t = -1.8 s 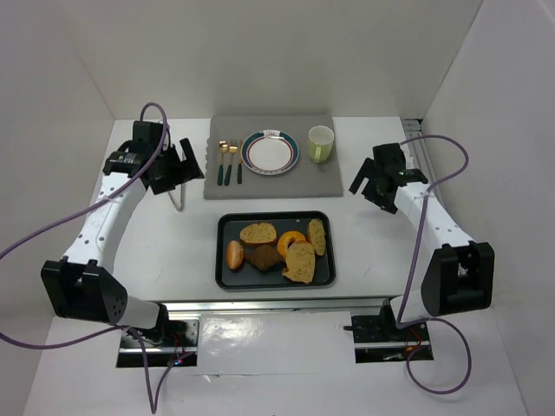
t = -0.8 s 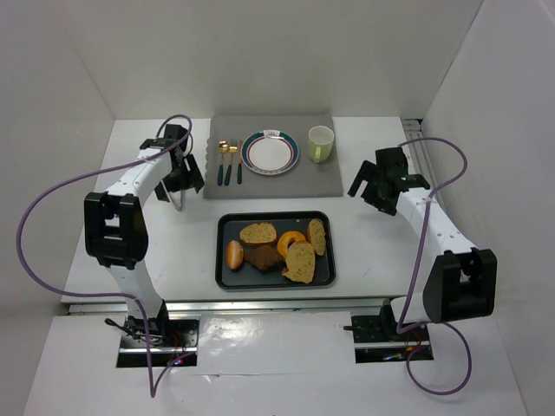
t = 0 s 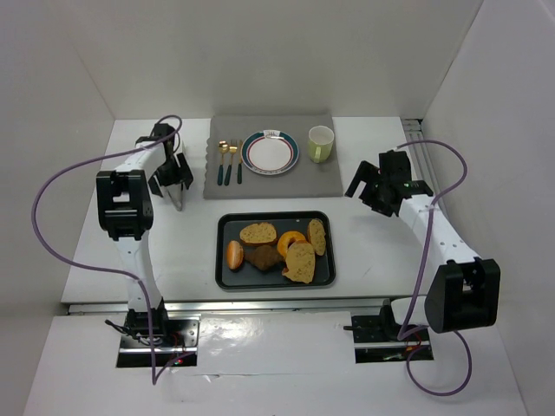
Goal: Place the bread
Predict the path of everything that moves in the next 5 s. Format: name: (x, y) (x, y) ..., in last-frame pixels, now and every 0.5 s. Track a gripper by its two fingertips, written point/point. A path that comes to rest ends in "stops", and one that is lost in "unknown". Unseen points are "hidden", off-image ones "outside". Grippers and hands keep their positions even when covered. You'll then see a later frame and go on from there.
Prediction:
metal tongs: (174, 176) (174, 176) (194, 182) (213, 209) (217, 244) (220, 260) (228, 209) (253, 164) (263, 151) (242, 189) (229, 235)
small orange bun: (234, 255) (234, 255) (234, 255) (234, 255) (234, 255) (234, 254) (241, 205) (264, 157) (276, 146) stops
robot's left gripper: (162, 196)/(185, 188) (172, 182)/(176, 181) (190, 160)/(194, 159) (211, 223)/(226, 224) (202, 249)/(221, 252) (208, 267)/(227, 271) (212, 227)/(224, 228) (252, 163)/(262, 163) (259, 161)/(275, 161) (236, 177)/(254, 178) (216, 256)/(232, 255)
robot's right gripper: (347, 194)/(373, 207) (347, 194)/(373, 208) (351, 191)/(377, 205) (356, 178)/(382, 192) (355, 180)/(381, 193) (347, 184)/(373, 196) (343, 184)/(370, 196) stops

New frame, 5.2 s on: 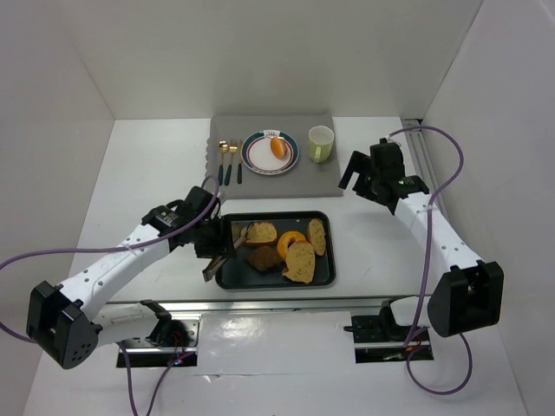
metal tongs: (228, 250) (227, 253) (225, 244) (218, 192) (234, 156) (234, 159) (234, 159) (241, 194) (234, 242) (233, 266) (237, 264)
oval bread slice: (258, 234) (259, 234) (255, 225) (244, 166) (254, 137) (251, 146) stops
robot's left gripper: (221, 257)/(236, 255) (219, 258)/(234, 257) (222, 253)/(228, 252) (213, 195)/(220, 193) (237, 160)/(242, 158) (233, 167)/(239, 165) (225, 170)/(244, 165) (232, 204)/(251, 207) (221, 247)/(241, 256) (213, 268)/(235, 279) (219, 260)/(241, 272)
robot's right gripper: (341, 183)/(368, 194) (339, 184)/(366, 195) (338, 184)/(366, 195) (336, 189)/(363, 200) (335, 186)/(362, 198) (334, 188)/(361, 200) (331, 194)/(358, 205) (331, 195)/(358, 206) (330, 195)/(356, 206) (325, 194)/(352, 204) (325, 193)/(351, 203)

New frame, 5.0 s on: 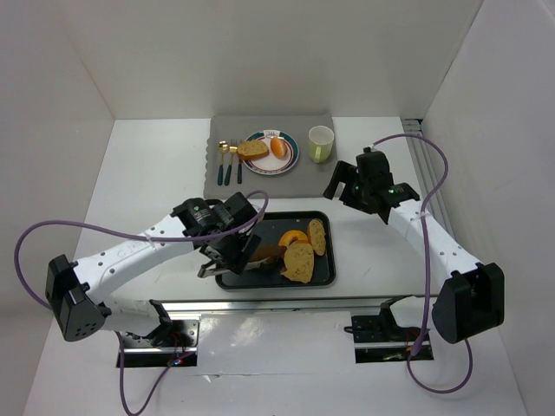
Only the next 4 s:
metal tongs: (237, 264) (244, 259) (237, 227) (243, 161) (259, 157) (251, 154) (176, 145) (185, 182) (184, 183)
dark brown croissant: (266, 257) (266, 260) (256, 222) (256, 151) (272, 155) (276, 159) stops
robot's left gripper: (219, 260)/(241, 272) (234, 259)/(249, 268) (223, 224)/(239, 229) (236, 161)/(251, 161) (246, 162)/(264, 163) (241, 157)/(261, 157) (159, 161)/(180, 153) (166, 183)/(189, 174) (156, 164)/(181, 153)
robot's right gripper: (325, 193)/(351, 203) (324, 193)/(351, 203) (324, 192)/(351, 203) (326, 189)/(354, 199) (328, 188)/(355, 198) (328, 187)/(355, 198) (327, 187)/(354, 197) (327, 190)/(354, 199) (334, 187)/(362, 197)

